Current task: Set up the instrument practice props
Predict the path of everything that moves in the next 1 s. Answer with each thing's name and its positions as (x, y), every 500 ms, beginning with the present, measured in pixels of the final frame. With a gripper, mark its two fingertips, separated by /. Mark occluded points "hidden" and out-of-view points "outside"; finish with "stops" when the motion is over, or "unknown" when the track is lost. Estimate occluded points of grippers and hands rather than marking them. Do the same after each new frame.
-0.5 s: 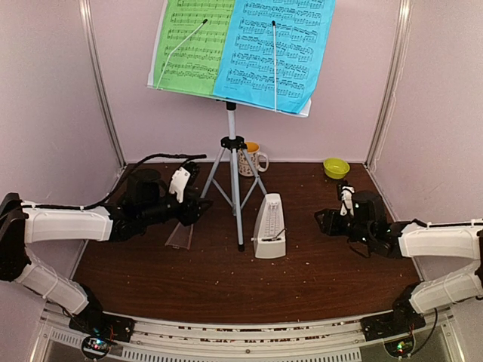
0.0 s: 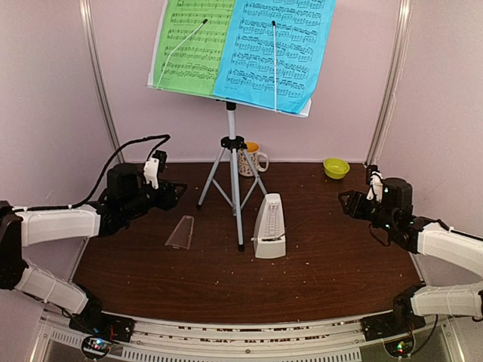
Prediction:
left gripper: (183, 189)/(186, 186) (182, 171)/(185, 168) (177, 165)/(179, 162)
right gripper: (339, 195)/(345, 212) (347, 183)/(355, 203) (346, 180)/(355, 201)

